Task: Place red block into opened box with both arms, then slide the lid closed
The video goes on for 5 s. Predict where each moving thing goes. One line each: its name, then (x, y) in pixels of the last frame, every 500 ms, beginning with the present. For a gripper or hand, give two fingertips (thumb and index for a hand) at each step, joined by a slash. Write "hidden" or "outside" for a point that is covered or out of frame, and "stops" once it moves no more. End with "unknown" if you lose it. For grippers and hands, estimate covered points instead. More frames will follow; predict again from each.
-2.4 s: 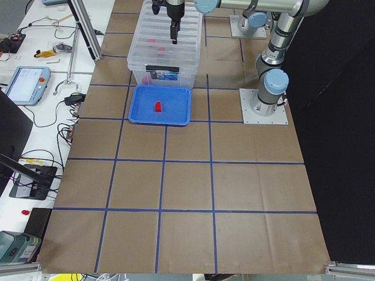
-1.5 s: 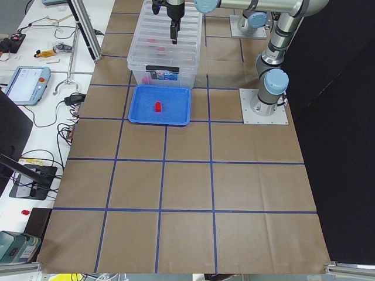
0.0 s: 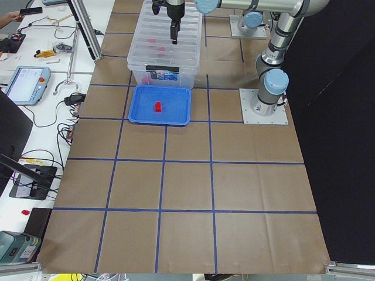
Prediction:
clear ribbed box lid: (167, 31) (167, 30) (167, 29) (167, 27) (168, 25) (168, 22) (169, 19) (170, 15) stops
human hand: (22, 17)/(23, 13) (11, 30)/(13, 27) (3, 40)/(6, 37) stops
robot's left gripper: (175, 44)/(178, 32) (175, 44)/(178, 31) (173, 44)/(178, 32) (167, 48)/(177, 38) (165, 51)/(180, 43) (163, 54)/(181, 51) (160, 58)/(179, 58) (158, 69)/(176, 68) (152, 84)/(168, 83) (147, 96)/(163, 97) (150, 103)/(165, 103)
robot's right gripper: outside outside (179, 4)/outside (180, 5)/outside (180, 1)/outside outside outside outside outside outside outside

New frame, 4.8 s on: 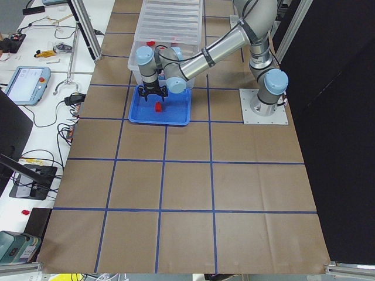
red block: (158, 107) (158, 107) (158, 107) (160, 93) (163, 79) (166, 64) (167, 60) (166, 62) hidden hidden hidden
robot's left gripper: (148, 100)/(163, 100) (151, 105)/(165, 105) (155, 107)/(164, 107) (155, 99)/(161, 100) (161, 80)/(167, 81) (166, 65)/(172, 65) (166, 59)/(172, 59) (164, 66)/(170, 66) (165, 74)/(170, 75) (161, 71)/(172, 72) (160, 59)/(174, 59)

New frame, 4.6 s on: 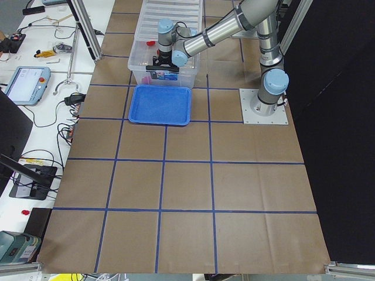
clear ribbed box lid: (170, 12) (170, 12) (170, 12) (170, 12) (170, 12) (170, 12) (170, 13) (170, 14) (169, 17) (169, 20) (168, 24)
robot's left gripper: (160, 70)/(172, 71) (160, 56)/(175, 57) (158, 42)/(174, 41) (158, 40)/(171, 35) (159, 42)/(168, 33) (163, 44)/(166, 33) stops

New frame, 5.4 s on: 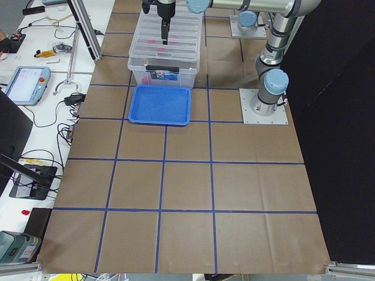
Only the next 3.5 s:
robot's right gripper: outside (180, 3)/outside (179, 1)/outside outside outside outside outside outside

